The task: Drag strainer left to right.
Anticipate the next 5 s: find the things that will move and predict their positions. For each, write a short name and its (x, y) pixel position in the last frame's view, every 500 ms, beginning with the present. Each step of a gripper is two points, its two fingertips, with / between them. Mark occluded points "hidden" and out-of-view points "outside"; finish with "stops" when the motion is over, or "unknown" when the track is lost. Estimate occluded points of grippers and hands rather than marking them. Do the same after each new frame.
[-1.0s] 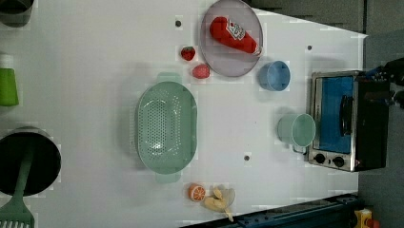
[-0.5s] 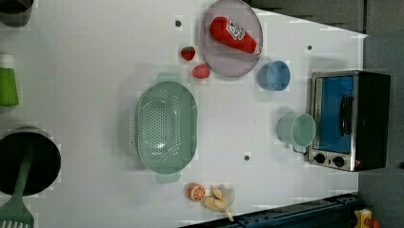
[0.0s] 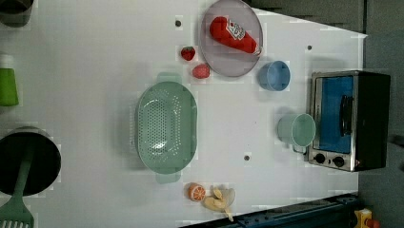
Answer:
green oval strainer: (166, 127) (166, 127) (166, 127) (166, 127) (167, 127) (175, 128) (196, 127) (226, 121) (249, 123) (262, 124) (269, 124)
black robot gripper: outside (235, 131)/(262, 153) (197, 123)/(214, 152) (174, 115)/(184, 146) (175, 108)/(181, 137) (181, 113)/(188, 142) (204, 112)/(207, 140) (232, 107)/(234, 134) (252, 111)/(254, 137) (263, 112)/(264, 137) (271, 110)/(273, 135)

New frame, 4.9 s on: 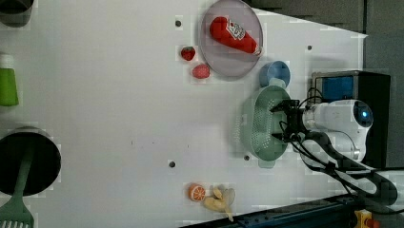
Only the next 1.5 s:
black robot gripper: (270, 110)/(271, 135) (276, 110)/(280, 135) (320, 109)/(327, 137) (352, 109)/(362, 139)

